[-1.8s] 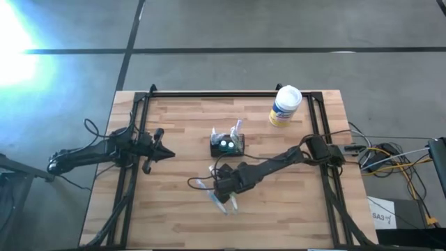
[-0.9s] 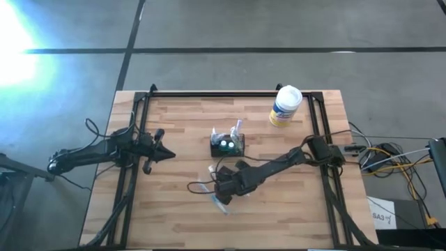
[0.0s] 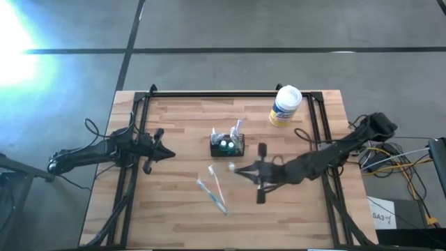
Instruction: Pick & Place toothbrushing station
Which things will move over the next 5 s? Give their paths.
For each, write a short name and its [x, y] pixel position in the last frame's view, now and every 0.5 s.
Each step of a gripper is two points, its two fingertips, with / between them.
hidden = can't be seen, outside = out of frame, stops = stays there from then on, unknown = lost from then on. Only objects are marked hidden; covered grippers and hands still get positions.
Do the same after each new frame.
green and white toothbrush: [238, 171] [261, 162] [272, 155] [277, 154] [283, 153] [288, 151] [288, 149] [288, 148] [284, 146] [281, 144] [271, 142]
robot's left gripper: [175, 155]/[174, 156] [176, 150]/[176, 151] [176, 149]/[175, 150] [175, 147]/[175, 148] [176, 142]/[176, 143] stops
robot's right gripper: [234, 172]/[234, 172] [258, 162]/[258, 162] [272, 156]/[272, 156] [285, 149]/[285, 149] [294, 145]/[294, 145] [288, 152]/[288, 152] [288, 148]/[288, 148] [288, 148]/[288, 148] [290, 146]/[290, 146] [291, 144]/[291, 144] [272, 141]/[272, 141]

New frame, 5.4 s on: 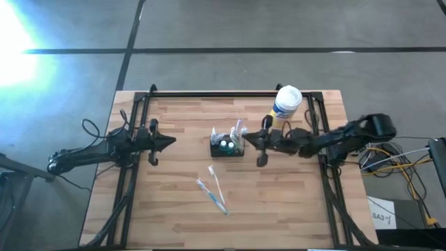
robot's right gripper: [243, 136]/[243, 136] [238, 134]/[238, 134] [238, 135]/[239, 135] [237, 141]/[237, 141] [236, 144]/[236, 144] [238, 145]/[239, 143] [241, 145]/[242, 140] [227, 168]/[228, 163] [210, 188]/[210, 186] [206, 195]/[207, 190] [209, 194]/[209, 188]

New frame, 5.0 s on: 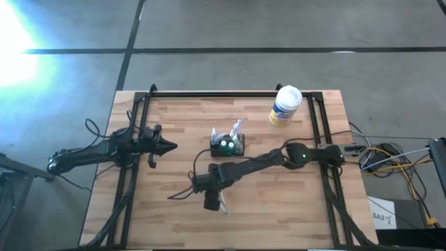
blue and white toothbrush: [214, 196] [210, 188] hidden [209, 175] [219, 168] [210, 160] [191, 154] [181, 151] stops
robot's left gripper: [177, 146]/[177, 147] [177, 146]/[177, 147] [177, 149]/[177, 149] [176, 151]/[176, 152] [176, 154]/[176, 155] [179, 153]/[178, 156] [180, 144]/[177, 157] [180, 143]/[177, 156] [181, 139]/[179, 151] stops
robot's right gripper: [209, 194]/[209, 188] [204, 189]/[204, 189] [195, 178]/[195, 178] [206, 176]/[206, 176] [219, 167]/[219, 167] [210, 160]/[210, 160] [191, 153]/[191, 153] [180, 150]/[180, 150] stops

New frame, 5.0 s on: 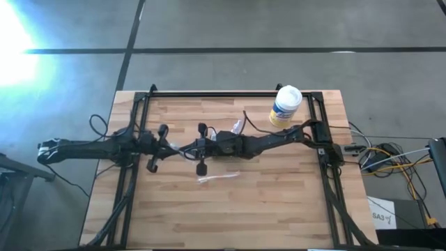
blue and white toothbrush: [180, 151] [176, 148] [171, 146] [171, 146] [171, 146] [173, 145] [187, 145] [207, 142] [216, 137] stops
robot's left gripper: [181, 151]/[180, 152] [181, 149]/[181, 150] [168, 143]/[168, 144] [166, 142]/[166, 143] [168, 143]/[168, 144] [168, 142]/[168, 143] [183, 143]/[183, 144] [205, 144]/[205, 144] [215, 134]/[215, 135] stops
robot's right gripper: [180, 148]/[180, 148] [188, 152]/[188, 152] [223, 162]/[223, 162] [251, 158]/[251, 158] [257, 154]/[257, 154] [256, 154]/[256, 154] [253, 153]/[253, 153] stops

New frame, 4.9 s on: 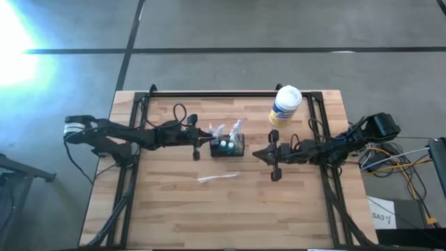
robot's left gripper: [216, 134]/[216, 135] [218, 137]/[218, 138] [216, 136]/[217, 140] [215, 134]/[216, 147] [210, 131]/[211, 144] [197, 129]/[197, 144] [177, 145]/[177, 146] [173, 154]/[173, 154] [174, 152]/[174, 152] stops
robot's right gripper: [252, 154]/[252, 154] [252, 154]/[252, 154] [252, 154]/[252, 154] [252, 154]/[252, 154] [252, 154]/[252, 154] [252, 154]/[252, 154] [252, 155]/[252, 155] [246, 158]/[246, 158] [239, 168]/[239, 168] [225, 171]/[225, 171] [228, 175]/[228, 174]

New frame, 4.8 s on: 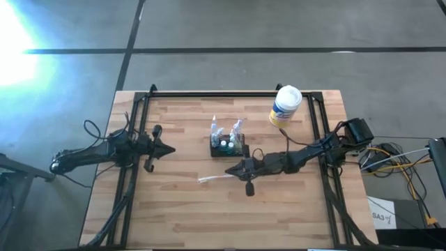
white toothbrush: [218, 177] [218, 177] [218, 177] [218, 177] [218, 177] [218, 177] [218, 176] [216, 175] [221, 174] [239, 165] [249, 158]
robot's left gripper: [174, 150]/[174, 151] [174, 150]/[174, 150] [174, 149]/[174, 150] [174, 149]/[174, 150] [174, 149]/[174, 150] [174, 150]/[174, 151] [174, 150]/[174, 152] [175, 150]/[174, 152] [175, 150]/[175, 152] [176, 148]/[175, 149] [174, 137]/[174, 137]
robot's right gripper: [225, 172]/[225, 172] [239, 177]/[239, 176] [230, 177]/[230, 177] [229, 178]/[229, 178] [229, 179]/[229, 177] [224, 181]/[224, 174] [225, 180]/[225, 175] [227, 179]/[227, 178] [222, 179]/[222, 178] [243, 165]/[243, 164] [253, 158]/[253, 157]

